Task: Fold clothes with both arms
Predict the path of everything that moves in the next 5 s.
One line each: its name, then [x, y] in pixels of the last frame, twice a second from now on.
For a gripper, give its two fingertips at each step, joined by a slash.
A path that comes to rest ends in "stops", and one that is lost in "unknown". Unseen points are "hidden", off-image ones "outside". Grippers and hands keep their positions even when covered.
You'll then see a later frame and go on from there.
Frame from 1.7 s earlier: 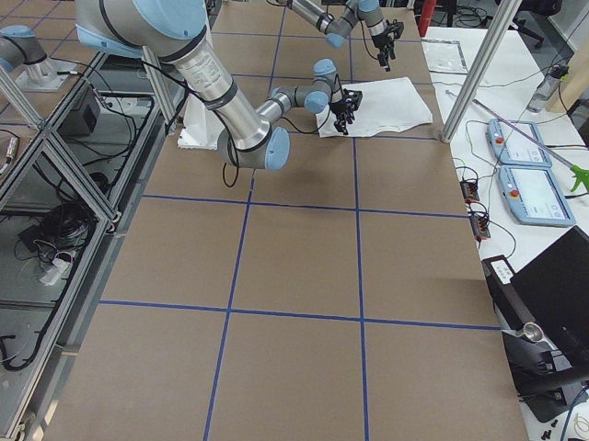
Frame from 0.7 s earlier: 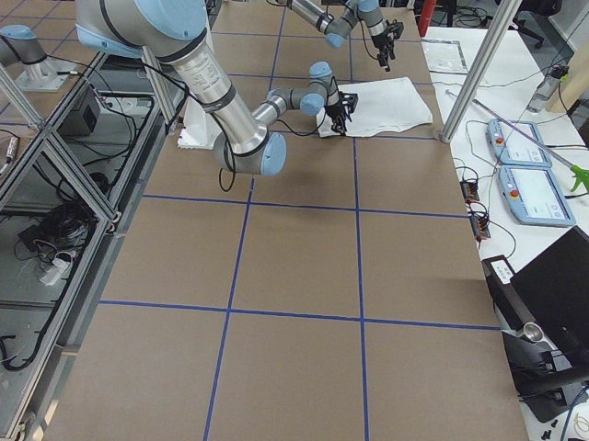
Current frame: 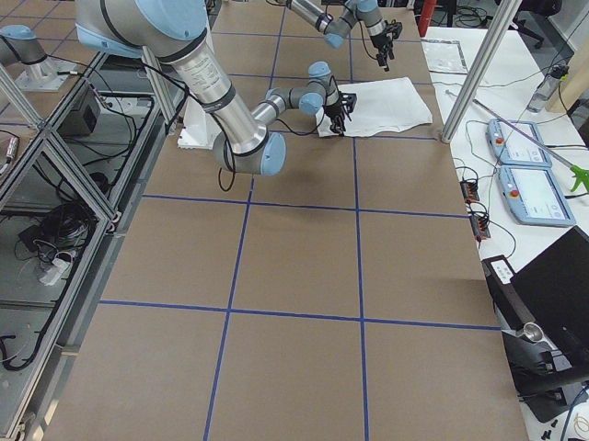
white cloth garment: [373, 108] [372, 109] [367, 115] [361, 121] [354, 124] [348, 127] stops
robot's left gripper: [392, 61]/[387, 73] [392, 61]/[387, 73] [392, 61]/[387, 72] [389, 63]/[384, 73] [362, 66]/[356, 72] [317, 77]/[311, 81] [299, 93]/[297, 97] [297, 100]/[294, 104] [296, 102]/[293, 105] [292, 104]/[290, 107] [290, 105]/[288, 108]
robot's right gripper: [343, 132]/[341, 137] [342, 133]/[341, 136] [340, 134]/[340, 135] [316, 141]/[316, 142] [305, 143]/[304, 144] stops

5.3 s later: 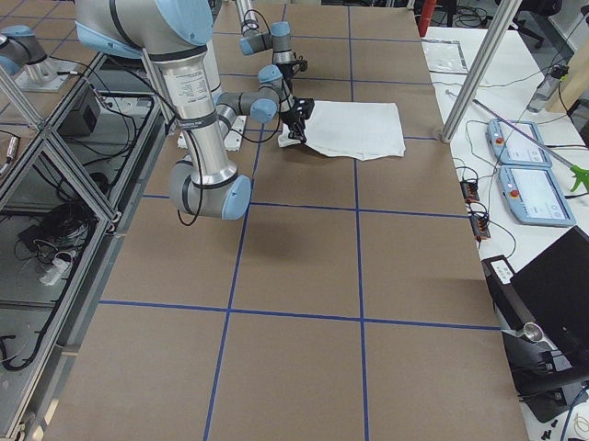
white cloth garment: [344, 129] [335, 131] [325, 132] [312, 128] [318, 131] [324, 134] [328, 136] [333, 138] stops
robot's left gripper: [289, 107]/[289, 108] [288, 103]/[288, 103] [282, 87]/[281, 87] [274, 72]/[274, 72] [301, 80]/[301, 80] [329, 87]/[329, 87] [350, 100]/[349, 100] [357, 110]/[356, 110] [365, 99]/[363, 105] [373, 79]/[366, 89] [373, 78]/[366, 88]
robot's right gripper: [304, 142]/[304, 143] [300, 142]/[300, 143] [283, 129]/[283, 129] [280, 122]/[279, 123] [295, 125]/[295, 126] [312, 129]/[311, 130] [328, 138]/[327, 139] [345, 153]/[344, 154] [350, 142]/[346, 154] [339, 125]/[333, 139] [323, 127]/[317, 141]

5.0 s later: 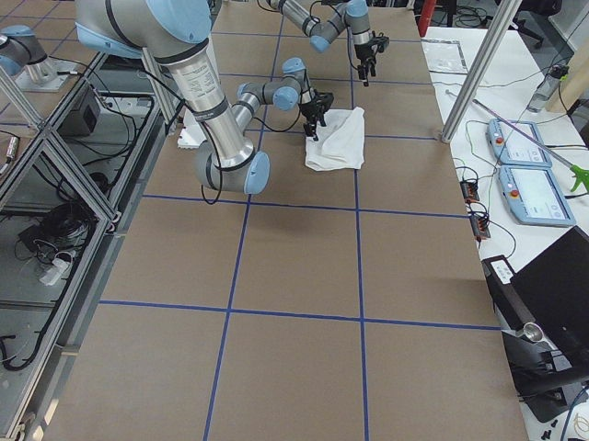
robot's left gripper: [373, 78]/[366, 88] [373, 78]/[366, 88] [372, 78]/[366, 87] [372, 78]/[365, 87] [370, 76]/[363, 85] [368, 74]/[361, 82] [367, 72]/[360, 81] [367, 72]/[359, 80] [366, 72]/[359, 80] [363, 68]/[355, 77] [356, 33]/[346, 43]
robot's right gripper: [324, 127]/[317, 141] [336, 134]/[329, 147] [367, 143]/[360, 156] [383, 139]/[377, 153] [371, 132]/[366, 146] [348, 134]/[343, 149] [348, 141]/[343, 155] [370, 150]/[364, 165] [378, 150]/[373, 164] [384, 154]/[382, 172] [381, 189]/[385, 211]

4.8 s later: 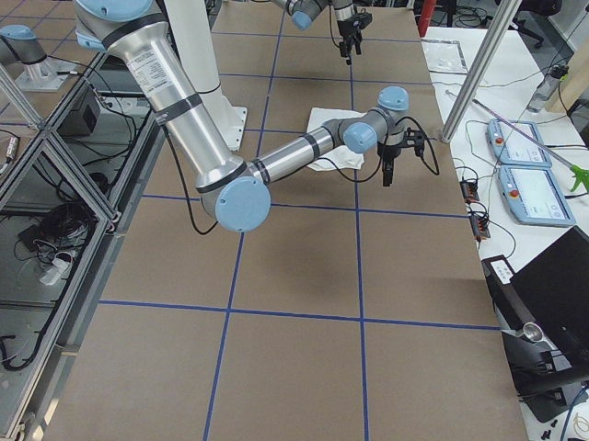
robot's left gripper: [358, 55]/[349, 64] [356, 6]/[346, 16] outside outside outside stops
robot's right gripper: [385, 168]/[386, 187] [369, 220]/[377, 245] [309, 295]/[316, 328] [299, 299]/[301, 333] [296, 282]/[299, 314] [283, 289]/[284, 321] [276, 298]/[277, 330] [276, 289]/[277, 322] [279, 285]/[280, 317] stops

